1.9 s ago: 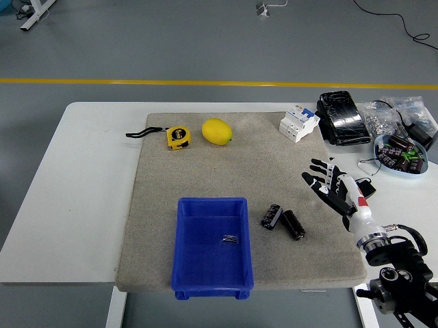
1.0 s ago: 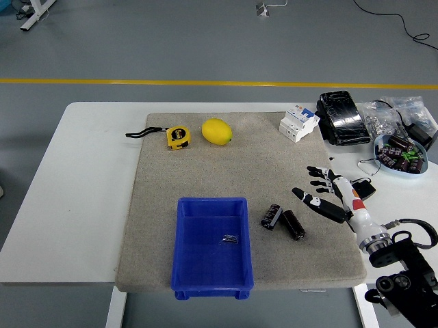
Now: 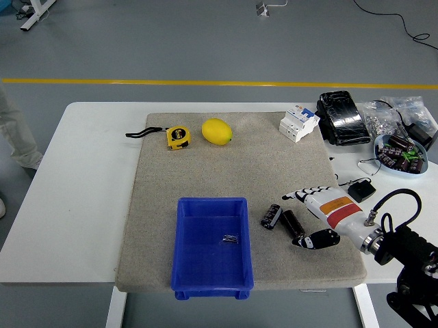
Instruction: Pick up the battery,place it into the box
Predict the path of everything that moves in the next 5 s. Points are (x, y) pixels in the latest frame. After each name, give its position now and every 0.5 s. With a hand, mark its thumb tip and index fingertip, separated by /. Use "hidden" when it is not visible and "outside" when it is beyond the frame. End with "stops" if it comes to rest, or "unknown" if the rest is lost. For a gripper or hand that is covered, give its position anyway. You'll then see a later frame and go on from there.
long black cylindrical battery: (293, 225) (293, 225) (293, 225) (293, 225) (294, 229) (295, 227) (287, 215) (259, 209) (222, 232) (202, 257) (196, 263)
short dark cylindrical battery: (272, 217) (272, 217) (272, 217) (272, 217) (272, 217) (274, 218) (277, 220) (285, 223) hidden hidden (287, 224)
five-fingered robot hand: (293, 242)/(283, 198) (298, 241)/(283, 200) (305, 245)/(285, 209) (305, 245)/(285, 209) (304, 245)/(284, 214) (302, 243)/(285, 212) (295, 231)/(278, 201) (267, 225)/(248, 194) (234, 247)/(209, 217) (225, 262)/(184, 224) (234, 223)/(202, 172)

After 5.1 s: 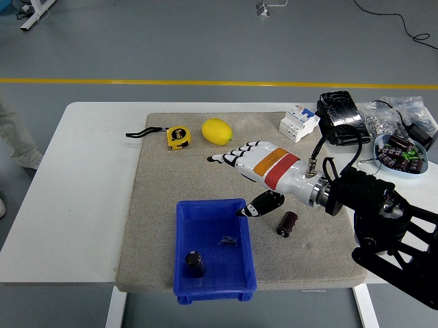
short dark cylindrical battery: (287, 224) (287, 224) (287, 224) (287, 224) (287, 224) (287, 224) (287, 224) (288, 223) (287, 217) (254, 206) (210, 231)
five-fingered robot hand: (237, 213)/(208, 159) (270, 211)/(264, 164) (281, 225)/(282, 182) (277, 232)/(283, 192) (275, 237)/(283, 200) (275, 237)/(285, 209) (275, 237)/(286, 213) (277, 236)/(286, 211) (277, 230)/(286, 206) (245, 220)/(252, 193) (204, 231)/(208, 178)

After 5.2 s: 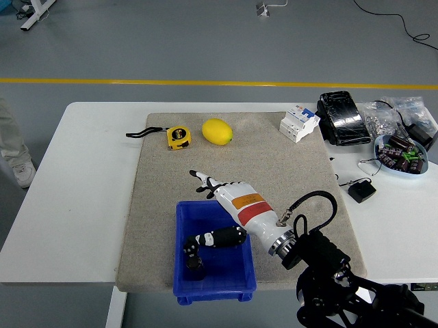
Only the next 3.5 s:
five-fingered robot hand: (187, 241)/(190, 172) (201, 214)/(209, 148) (233, 176)/(249, 118) (283, 144)/(309, 93) (323, 120)/(339, 93) (361, 110)/(335, 110) (397, 113)/(353, 118) (401, 118)/(356, 122)

